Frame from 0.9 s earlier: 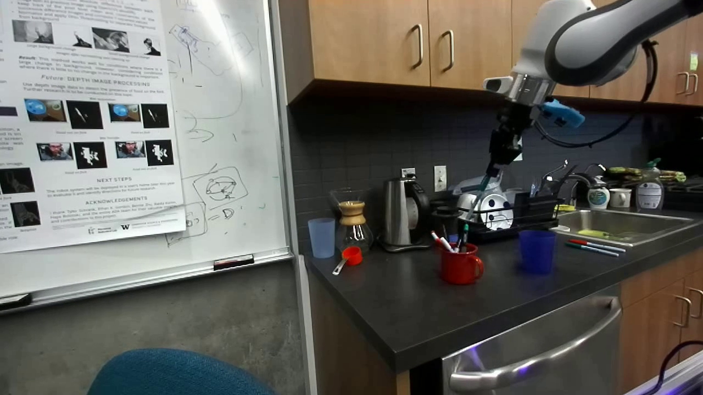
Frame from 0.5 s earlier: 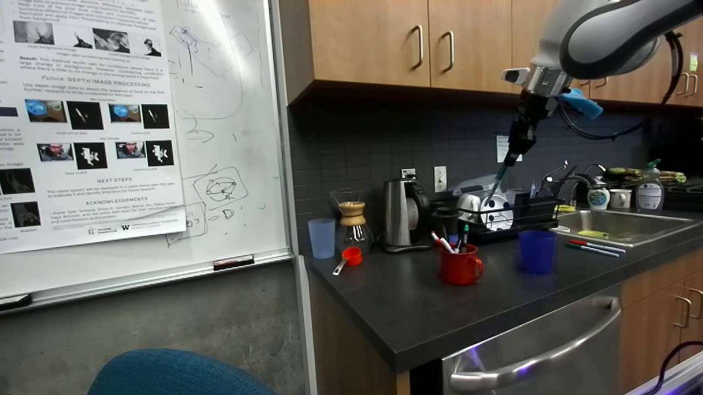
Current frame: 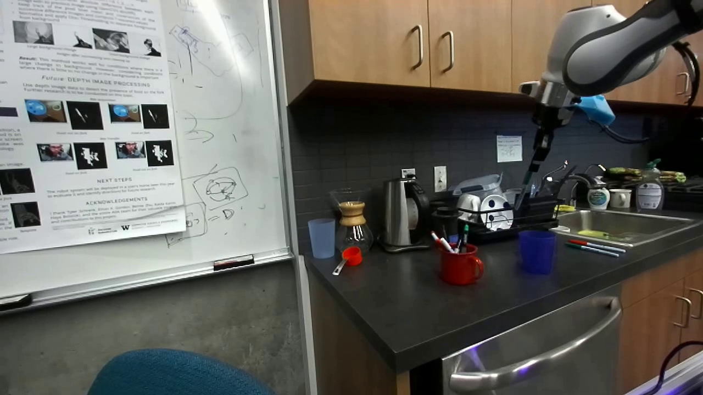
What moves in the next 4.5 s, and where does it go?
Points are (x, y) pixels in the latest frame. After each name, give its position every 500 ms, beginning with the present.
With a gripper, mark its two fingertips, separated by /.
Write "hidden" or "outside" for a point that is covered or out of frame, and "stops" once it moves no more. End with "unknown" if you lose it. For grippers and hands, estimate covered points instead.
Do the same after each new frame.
green pen: (525, 189) (545, 203) (553, 215) (561, 227) (561, 234) (573, 242) (580, 252) stops
gripper: (532, 170)/(532, 171) (551, 184)/(550, 185) (568, 198)/(568, 199) (573, 214)/(572, 215) (576, 227)/(576, 227) (597, 238)/(597, 239) (607, 252)/(607, 253) (602, 246)/(600, 249) (596, 226)/(593, 233) (590, 215)/(583, 223)

